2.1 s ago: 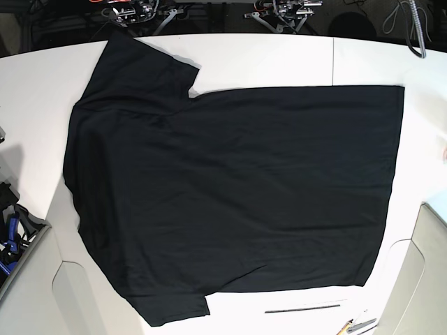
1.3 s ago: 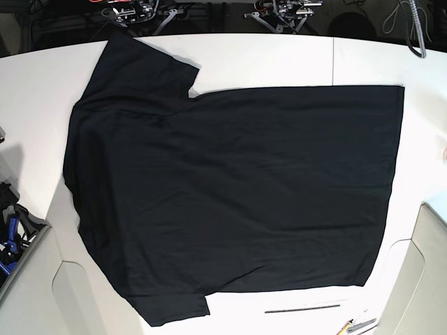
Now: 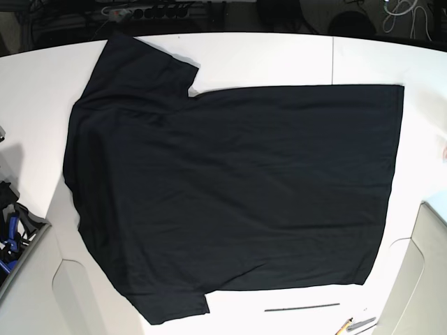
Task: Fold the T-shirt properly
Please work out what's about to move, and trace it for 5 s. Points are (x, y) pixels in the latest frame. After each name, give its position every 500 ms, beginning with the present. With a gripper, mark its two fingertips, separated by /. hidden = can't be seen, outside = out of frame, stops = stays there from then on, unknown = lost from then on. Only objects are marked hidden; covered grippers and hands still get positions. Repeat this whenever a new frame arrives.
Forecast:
robot's left gripper: outside (363, 30)/(363, 30) (350, 50)/(350, 50) (346, 58)/(346, 58) (346, 66)/(346, 66) (348, 74)/(343, 73) (374, 100)/(358, 97) (408, 103)/(396, 109) (392, 98)/(383, 103) (390, 94)/(380, 97) (377, 96)/(371, 98)
robot's right gripper: outside (111, 54)/(111, 54) (62, 89)/(62, 89) (15, 87)/(4, 78) (67, 106)/(56, 98) (91, 111)/(81, 104) (88, 105)/(87, 105) stops

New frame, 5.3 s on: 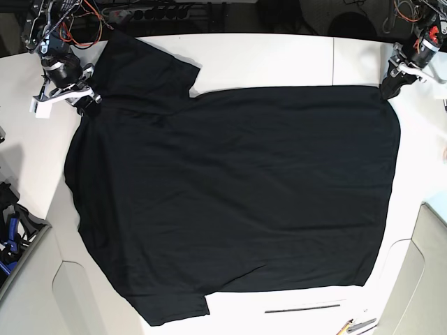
black T-shirt: (221, 185) (228, 176) (229, 148) (228, 161) (227, 164) (227, 166) (227, 166) (227, 167) (229, 169) stops
robot's left gripper: (381, 97)/(380, 97) (406, 93)/(406, 93) (420, 70)/(420, 70) (421, 104)/(420, 104) (402, 132)/(402, 131) (413, 136)/(402, 136) (420, 135)/(409, 135) (420, 135)/(410, 135) (421, 135)/(410, 135) (420, 135)/(410, 135) (410, 136)/(400, 135)
robot's right gripper: (88, 105)/(87, 104) (85, 112)/(84, 111) (74, 70)/(73, 69) (73, 103)/(71, 103) (100, 143)/(98, 142) (102, 151)/(84, 149) (98, 96)/(79, 94) (110, 66)/(106, 65) (121, 116)/(120, 116) (148, 174)/(132, 177) (112, 166)/(109, 166)

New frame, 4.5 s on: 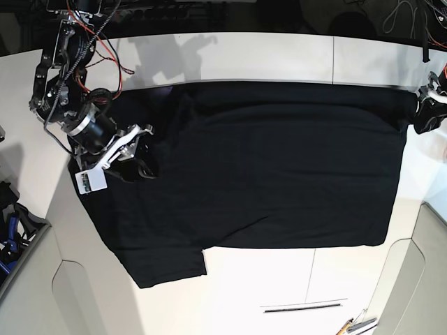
black T-shirt: (230, 171) (230, 171) (230, 171) (226, 150) (224, 136) (225, 133) (226, 130) stops
robot's left gripper: (420, 135)/(410, 135) (410, 136)/(400, 135) (375, 118)/(374, 118) (367, 90)/(367, 90) (369, 69)/(368, 69) (384, 67)/(381, 66) (397, 78)/(388, 77) (398, 80)/(388, 78) (399, 90)/(389, 88) (407, 134)/(396, 132) (393, 190)/(377, 187)
robot's right gripper: (148, 174)/(132, 177) (112, 166)/(109, 166) (102, 139)/(102, 139) (102, 101)/(102, 101) (93, 79)/(93, 79) (85, 97)/(85, 97) (67, 163)/(50, 164) (67, 199)/(54, 194) (98, 192)/(89, 191) (94, 191)/(93, 191) (94, 191)/(93, 191)

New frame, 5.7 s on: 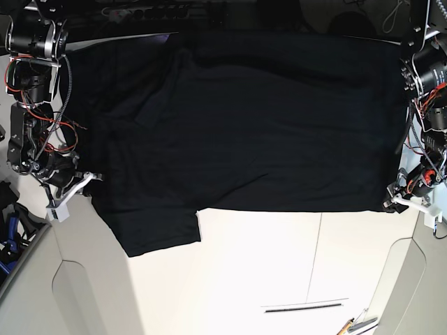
black T-shirt: (226, 128) (227, 128) (229, 121) (229, 103) (228, 90) (229, 89) (230, 87) (232, 86) stops
robot's left gripper: (394, 211)/(380, 216) (384, 212)/(371, 218) (382, 213)/(381, 213) (407, 169)/(406, 170) (406, 147)/(401, 148) (406, 148)/(397, 150) (406, 149)/(397, 151) (405, 148)/(397, 151) (405, 148)/(396, 150) (408, 150)/(400, 152) (430, 119)/(419, 123)
robot's right gripper: (94, 191)/(93, 191) (94, 191)/(93, 191) (81, 196)/(80, 196) (67, 148)/(66, 148) (73, 110)/(65, 111) (67, 160)/(52, 161) (110, 166)/(97, 166) (134, 143)/(134, 144) (166, 69)/(166, 70) (174, 68)/(153, 81) (151, 103)/(128, 115)

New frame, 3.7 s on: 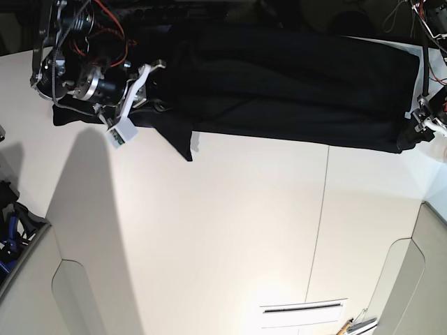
black T-shirt: (233, 85) (234, 84) (234, 84) (233, 83) (231, 82) (229, 82) (220, 81) (204, 80) (189, 80) stops
robot's left gripper: (405, 148)/(396, 150) (405, 148)/(396, 151) (414, 136)/(404, 139) (427, 115)/(416, 119) (406, 118)/(396, 121) (390, 118)/(389, 119) (354, 116)/(353, 116) (288, 101)/(287, 100) (239, 99)/(238, 98) (243, 108)/(235, 100) (304, 104)/(304, 104)
robot's right gripper: (162, 110)/(162, 110) (169, 58)/(156, 66) (164, 87)/(142, 100) (151, 91)/(130, 101) (151, 90)/(130, 99) (151, 96)/(130, 106) (146, 99)/(124, 107) (83, 118)/(61, 121) (57, 119)/(36, 121) stops

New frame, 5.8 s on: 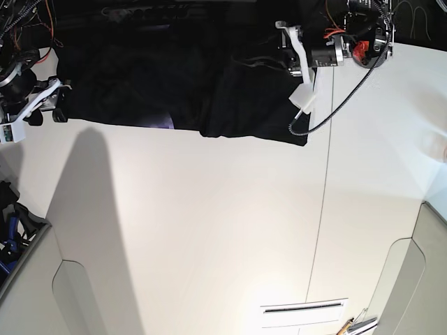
black T-shirt: (189, 79) (189, 79) (189, 79) (189, 79) (197, 79) (222, 81) (248, 82) (261, 84) (268, 84) stops
robot's left gripper: (234, 56)/(233, 56) (237, 66)/(237, 65) (244, 69)/(243, 69) (246, 73)/(246, 73) (301, 96)/(301, 96) (340, 88)/(339, 87) (339, 85)/(338, 85) (339, 85)/(338, 85) (339, 85)/(338, 85) (339, 89)/(339, 89) (339, 89)/(339, 89)
robot's right gripper: (59, 120)/(38, 122) (53, 112)/(31, 114) (78, 89)/(64, 87) (74, 86)/(58, 84) (83, 89)/(82, 89) (118, 107)/(116, 107) (253, 100)/(251, 102) (298, 97)/(295, 99) (331, 80)/(316, 95) (305, 115)/(305, 115) (268, 75)/(268, 75)

